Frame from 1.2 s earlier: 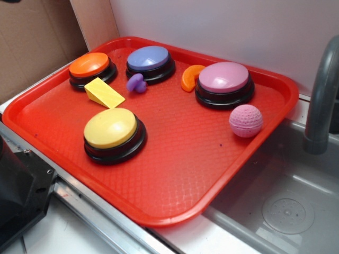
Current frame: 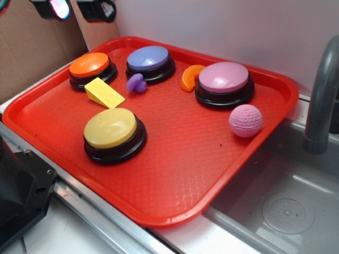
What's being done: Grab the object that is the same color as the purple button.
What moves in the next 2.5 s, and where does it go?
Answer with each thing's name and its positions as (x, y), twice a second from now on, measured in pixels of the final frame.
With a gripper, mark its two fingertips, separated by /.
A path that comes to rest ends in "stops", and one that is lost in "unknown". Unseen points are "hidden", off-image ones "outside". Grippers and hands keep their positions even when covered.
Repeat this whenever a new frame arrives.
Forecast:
purple toy mushroom: (136, 84) (136, 84) (136, 84) (135, 84) (130, 80) (121, 72)
robot's right gripper: (64, 19)/(100, 19) (97, 51)/(134, 51) (108, 67)/(144, 69) (115, 81)/(150, 85) (122, 84)/(143, 86) (118, 63)/(135, 65)

